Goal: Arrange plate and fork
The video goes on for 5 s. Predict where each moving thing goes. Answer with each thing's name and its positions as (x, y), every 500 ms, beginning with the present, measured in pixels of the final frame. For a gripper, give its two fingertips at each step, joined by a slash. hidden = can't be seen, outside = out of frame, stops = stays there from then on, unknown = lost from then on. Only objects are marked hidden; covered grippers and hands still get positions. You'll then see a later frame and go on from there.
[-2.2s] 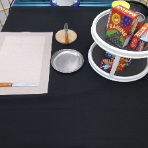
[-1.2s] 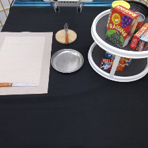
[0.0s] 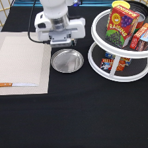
round metal plate: (67, 61) (67, 61) (67, 60) (62, 60) (56, 61) (46, 61) (37, 61) (27, 59) (20, 58) stops
gripper: (56, 46)/(72, 45) (56, 56)/(72, 55) (57, 61)/(72, 60) (54, 63)/(69, 62) (47, 63)/(62, 64) (36, 64)/(52, 65) (28, 64)/(43, 66) (18, 62)/(33, 64) (10, 59)/(24, 63) (12, 59)/(28, 62) (17, 50)/(34, 53)

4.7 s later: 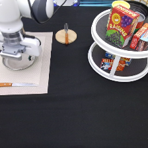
fork with wooden handle: (66, 34) (66, 34) (66, 34) (66, 34) (66, 34) (66, 34) (66, 34) (66, 34) (66, 34) (65, 32) (61, 28)
gripper: (14, 56)/(30, 59) (20, 47)/(37, 49) (30, 39)/(46, 41) (43, 33)/(58, 33) (54, 29)/(70, 28) (57, 30)/(71, 29) (58, 34)/(72, 34) (60, 37)/(73, 36) (61, 37)/(71, 36) (64, 37)/(66, 36) (60, 31)/(63, 31)

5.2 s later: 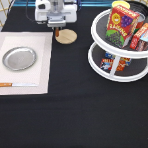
fork with wooden handle: (57, 25) (46, 24) (40, 23) (38, 23) (36, 24) (35, 24) (33, 27) (30, 30) (29, 32) (28, 34) (26, 36)
gripper: (56, 30)/(59, 30) (45, 28)/(47, 28) (36, 27)/(39, 27) (36, 26)/(38, 26) (33, 25)/(35, 26) (33, 25)/(33, 26) (31, 26)/(31, 27) (27, 30)/(27, 32) (28, 35)/(27, 36) (29, 35)/(28, 37) (25, 35)/(25, 37)

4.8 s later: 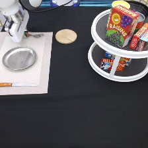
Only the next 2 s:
fork with wooden handle: (27, 35) (25, 37) stops
gripper: (26, 35)/(26, 36) (24, 36)/(23, 38) (23, 38)/(23, 40) stops

